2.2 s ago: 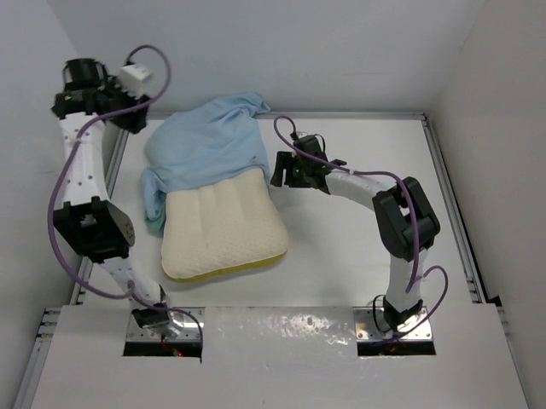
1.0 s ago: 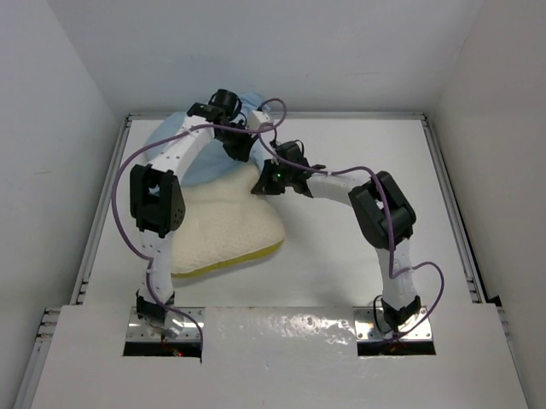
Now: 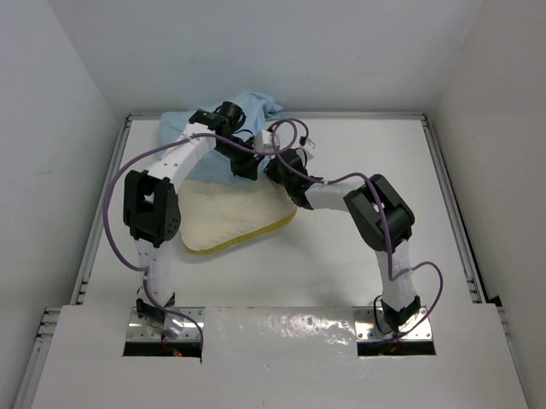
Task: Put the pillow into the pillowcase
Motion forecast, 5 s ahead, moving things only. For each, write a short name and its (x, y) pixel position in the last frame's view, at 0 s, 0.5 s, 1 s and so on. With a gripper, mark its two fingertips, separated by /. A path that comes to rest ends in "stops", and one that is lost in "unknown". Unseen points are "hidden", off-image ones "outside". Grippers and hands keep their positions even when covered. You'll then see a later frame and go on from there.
cream pillow with yellow band: (224, 177) (223, 177) (222, 177) (220, 173) (214, 161) (211, 159) (209, 167) (205, 174) (198, 177) (197, 176) (195, 172)
blue and green pillowcase: (215, 146) (215, 146) (215, 146) (213, 143) (206, 136) (201, 137) (197, 145) (194, 150) (192, 151) (193, 150) (196, 147)
robot's left gripper: (257, 180)/(257, 180) (175, 145)/(187, 152) (155, 198)/(173, 198) (173, 193)/(173, 193) (180, 197)/(180, 197) (170, 216)/(170, 216) (142, 208)/(157, 215) (213, 123)/(226, 146) (222, 143)/(235, 162) (227, 167)/(227, 167) (233, 170)/(233, 170)
robot's right gripper: (269, 161)/(269, 161) (290, 161)/(293, 161) (185, 178)/(212, 166) (202, 199)/(202, 199) (196, 156)/(196, 156) (187, 174)/(212, 162) (242, 140)/(264, 135) (256, 178)/(275, 176) (254, 187)/(270, 188) (245, 187)/(246, 188) (231, 168)/(231, 168)

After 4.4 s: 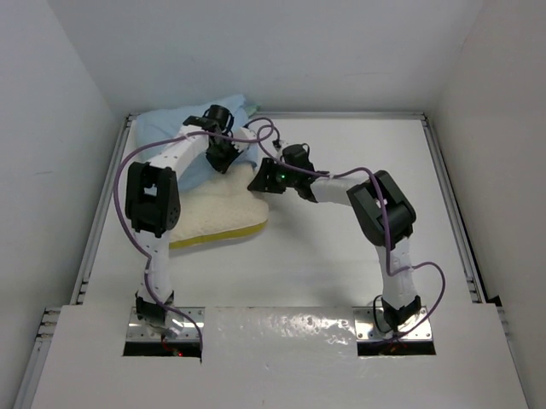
cream pillow with yellow band: (197, 177) (196, 173) (194, 169) (193, 171) (190, 172) (187, 171) (194, 177) (203, 166) (190, 130) (170, 113) (172, 134)
blue and green pillowcase: (192, 151) (195, 147) (198, 144) (195, 145) (192, 146) (189, 143) (199, 144) (217, 144) (183, 132) (135, 129) (156, 159)
robot's left gripper: (224, 171)/(224, 171) (231, 169)/(231, 169) (235, 179)/(236, 183) (186, 149)/(200, 164) (100, 176)/(115, 177) (120, 206)/(136, 207) (144, 205)/(144, 205) (140, 160)/(140, 160) (135, 67)/(135, 67) (167, 60)/(167, 60) (174, 73)/(174, 73)
robot's right gripper: (249, 187)/(257, 188) (232, 171)/(232, 171) (235, 166)/(238, 167) (261, 176)/(261, 176) (249, 181)/(256, 180) (231, 180)/(239, 180) (248, 192)/(248, 192) (263, 164)/(263, 164) (299, 69)/(299, 69) (265, 98)/(273, 94) (212, 169)/(230, 147)

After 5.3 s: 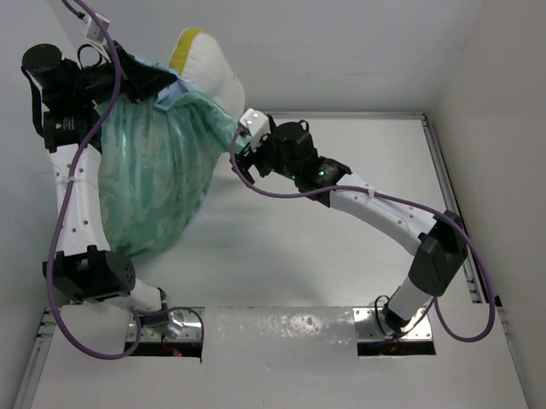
cream pillow with yellow band: (166, 132) (171, 133) (212, 80) (264, 14) (261, 84) (253, 77) (261, 75) (278, 87) (273, 91) (263, 88) (284, 75)
blue and green pillowcase: (154, 160) (156, 160) (206, 108) (269, 44) (260, 120) (252, 110) (262, 103) (281, 111) (276, 113) (266, 106) (288, 88)
robot's left gripper: (173, 74)/(173, 74) (174, 76)/(174, 76) (161, 42)/(161, 42) outside (191, 17)/(191, 17) (187, 19)/(187, 19) (197, 23)/(197, 23) outside (213, 36)/(213, 36) (190, 19)/(190, 19) outside
robot's right gripper: (235, 164)/(256, 140) (244, 158)/(250, 150) (292, 60)/(292, 60) outside (354, 10)/(354, 10) outside outside outside (341, 8)/(341, 8) (344, 9)/(344, 9) outside

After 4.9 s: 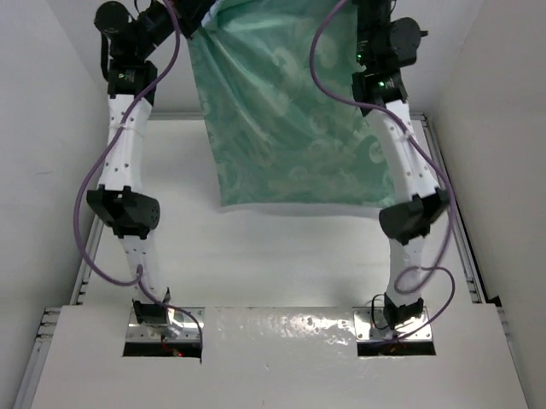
cream pillow with yellow band: (286, 85) (277, 27) (329, 170) (333, 180) (334, 179) (336, 158) (328, 150) (321, 149) (317, 151) (316, 148) (304, 145)
blue and green pillowcase: (290, 98) (277, 39) (327, 173) (335, 185) (336, 185) (324, 176) (309, 171) (304, 170) (302, 171) (303, 171) (291, 169)
robot's left gripper: outside outside (188, 125)/(201, 156) (223, 180)/(235, 198) (248, 211)/(255, 218) (235, 203)/(235, 203) (202, 158)/(214, 171) (244, 192)/(251, 201) (229, 158)/(248, 174) (243, 172)/(243, 172) (231, 171)/(231, 171)
robot's right gripper: outside outside (350, 142)/(381, 133) (314, 212)/(340, 204) (309, 220)/(326, 204) (324, 174)/(324, 174) (300, 158)/(301, 158) (290, 159)/(291, 159) (283, 162)/(284, 162) (282, 162)/(283, 162) (270, 138)/(271, 138)

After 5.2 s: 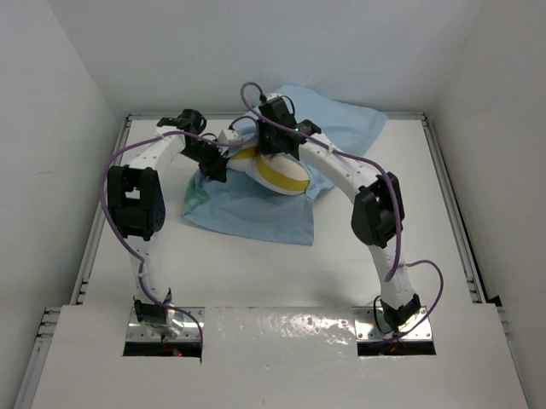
cream pillow with yellow band: (294, 143) (293, 146) (285, 145) (279, 143) (276, 140) (276, 140) (277, 139) (279, 143) (278, 158) (269, 169) (269, 169)
blue and green pillowcase: (281, 169) (277, 170) (271, 169) (270, 165) (268, 163) (268, 163) (268, 162) (267, 162) (262, 167) (256, 175) (255, 175)
robot's left gripper: (227, 180)/(227, 180) (221, 181)/(221, 181) (218, 168)/(218, 168) (180, 134)/(197, 148) (217, 182)/(220, 189) (215, 163)/(222, 173) (222, 169)/(222, 169) (215, 171)/(215, 171) (212, 144)/(212, 144) (194, 138)/(202, 147) (216, 202)/(218, 225)
robot's right gripper: (266, 145)/(267, 145) (263, 150)/(263, 150) (255, 137)/(256, 137) (267, 143)/(267, 143) (260, 138)/(261, 138) (261, 138)/(261, 138) (262, 139)/(262, 139) (263, 148)/(263, 148) (244, 179)/(257, 170) (259, 163)/(260, 163) (271, 202)/(290, 201)

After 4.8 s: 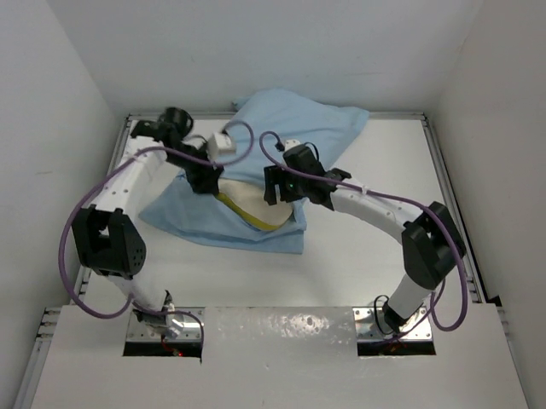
cream pillow with yellow band: (269, 169) (269, 169) (269, 165) (267, 151) (265, 150) (262, 157) (258, 167) (258, 167) (258, 167) (223, 86) (135, 144)
blue and green pillowcase: (255, 175) (256, 175) (254, 172) (256, 165) (252, 156) (258, 172) (258, 181) (258, 181) (257, 179) (212, 80) (133, 132)
robot's left gripper: (213, 178)/(217, 192) (216, 197)/(221, 221) (221, 207)/(221, 207) (226, 205)/(226, 205) (190, 135)/(190, 135) (187, 136)/(199, 149) (156, 219)/(170, 229) (152, 229)/(170, 237) (176, 228)/(176, 228) (60, 36)/(60, 36) outside
robot's right gripper: (266, 195)/(287, 190) (271, 207)/(288, 209) (263, 207)/(263, 207) (243, 173)/(243, 173) (246, 189)/(246, 189) (255, 179)/(281, 169) (293, 219)/(320, 212) (283, 264)/(305, 256) (290, 246)/(290, 246) (350, 18)/(350, 18) (374, 25)/(374, 25)

